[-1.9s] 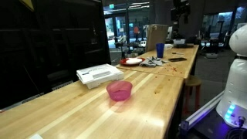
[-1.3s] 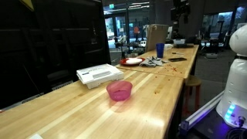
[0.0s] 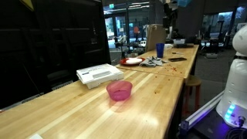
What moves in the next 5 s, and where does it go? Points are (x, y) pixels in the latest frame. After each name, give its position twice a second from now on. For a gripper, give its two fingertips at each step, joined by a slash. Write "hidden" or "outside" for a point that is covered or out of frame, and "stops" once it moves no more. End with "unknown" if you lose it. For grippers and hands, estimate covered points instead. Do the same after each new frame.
gripper: (173, 28)/(168, 34) (166, 31)/(160, 36) (161, 39)/(154, 43) (160, 44)/(151, 47) (158, 50)/(149, 51) (157, 55)/(147, 56) (157, 53)/(149, 55) (157, 53)/(148, 56) (156, 57)/(148, 59) (156, 60)/(148, 62) (153, 63)/(150, 63)

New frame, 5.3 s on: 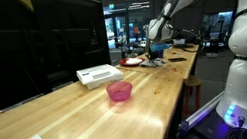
grey cloth: (152, 63) (152, 63) (152, 63) (152, 63) (152, 63) (151, 63) (151, 63) (151, 64) (154, 63) (158, 63) (160, 63)
gripper: (152, 63)/(152, 64) (153, 63)/(150, 64) (155, 62)/(148, 64) (155, 61)/(146, 63) (152, 62)/(144, 63) (151, 64)/(143, 65) (149, 65)/(145, 65) (148, 65)/(147, 65) (152, 63)/(151, 63) (157, 61)/(156, 62) (158, 62)/(157, 62)

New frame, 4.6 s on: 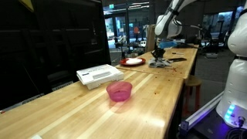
grey cloth: (159, 63) (160, 63) (158, 62) (160, 57) (164, 55) (168, 55) (172, 57) (176, 60) (177, 61) stops
gripper: (157, 62)/(156, 62) (157, 62)/(157, 62) (156, 59)/(156, 59) (159, 53)/(158, 54) (163, 50)/(162, 50) (168, 49)/(167, 50) (171, 53)/(170, 53) (175, 56)/(174, 57) (176, 58)/(175, 58) (176, 58)/(175, 58) (174, 59)/(173, 59)

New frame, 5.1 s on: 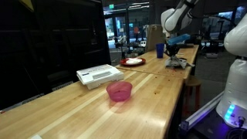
grey cloth: (177, 63) (175, 64) (170, 65) (165, 64) (157, 64) (157, 64) (160, 60) (169, 59) (177, 61) (179, 62) (180, 63)
gripper: (174, 59)/(173, 60) (171, 62)/(170, 62) (166, 63)/(165, 64) (162, 63)/(161, 63) (154, 62)/(153, 62) (152, 62)/(152, 62) (158, 57)/(157, 57) (166, 53)/(165, 54) (176, 56)/(175, 56) (184, 57)/(183, 58) (187, 59)/(186, 60)

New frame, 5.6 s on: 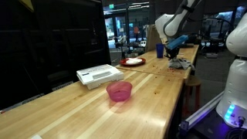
grey cloth: (180, 64) (177, 65) (174, 67) (169, 66) (162, 66) (161, 63) (160, 60) (162, 61) (168, 62) (170, 62) (172, 63)
gripper: (176, 61)/(175, 61) (171, 63)/(171, 63) (168, 66)/(167, 66) (163, 65)/(162, 65) (158, 63)/(157, 63) (154, 60)/(153, 60) (158, 55)/(157, 56) (159, 56)/(158, 56) (167, 58)/(166, 59) (172, 58)/(171, 59) (171, 61)/(171, 62)

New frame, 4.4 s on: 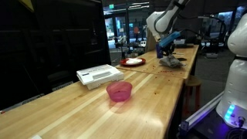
grey cloth: (170, 62) (172, 63) (172, 65) (172, 66) (173, 66) (175, 66) (181, 66) (184, 67) (182, 68) (178, 69) (173, 69)
gripper: (171, 58)/(170, 59) (172, 60)/(171, 61) (170, 65)/(169, 66) (170, 67)/(170, 68) (170, 67)/(170, 68) (172, 67)/(172, 68) (178, 65)/(177, 66) (181, 66)/(180, 67) (180, 68)/(179, 69) (175, 69)/(174, 70) (169, 70)/(167, 70)

